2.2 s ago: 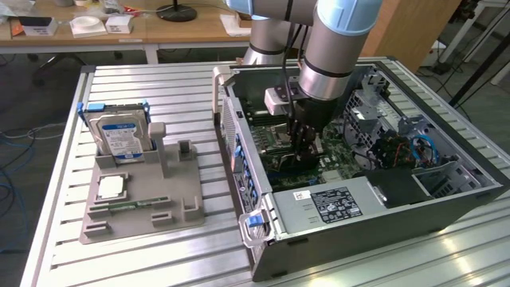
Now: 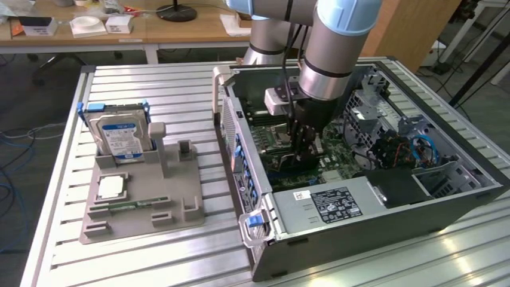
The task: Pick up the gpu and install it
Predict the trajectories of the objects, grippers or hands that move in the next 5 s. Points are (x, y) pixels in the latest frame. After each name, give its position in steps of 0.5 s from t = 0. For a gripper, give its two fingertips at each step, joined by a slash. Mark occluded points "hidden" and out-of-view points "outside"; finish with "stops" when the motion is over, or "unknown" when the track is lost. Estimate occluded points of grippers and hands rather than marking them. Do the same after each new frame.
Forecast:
gripper: (293, 158)/(296, 164) (293, 158)/(296, 164) (292, 158)/(295, 164) (292, 158)/(295, 164) (292, 157)/(296, 166) (290, 153)/(298, 168) (293, 151)/(298, 162) (297, 148)/(299, 151) (299, 147)/(299, 147) stops

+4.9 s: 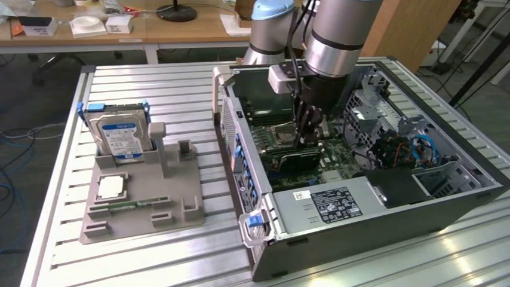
gripper: (299, 147)/(299, 147) (299, 147)/(299, 147) (294, 148)/(294, 149) (290, 152)/(291, 152) stops

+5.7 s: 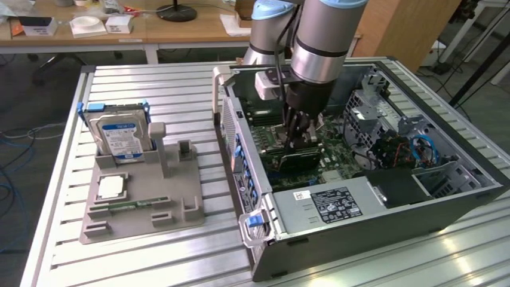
gripper: (289, 151)/(290, 151) (286, 148)/(287, 148) (283, 145)/(283, 145) (277, 145)/(277, 145) (269, 146)/(270, 146) (263, 147)/(263, 147) (262, 147)/(262, 147) (259, 147)/(260, 147) stops

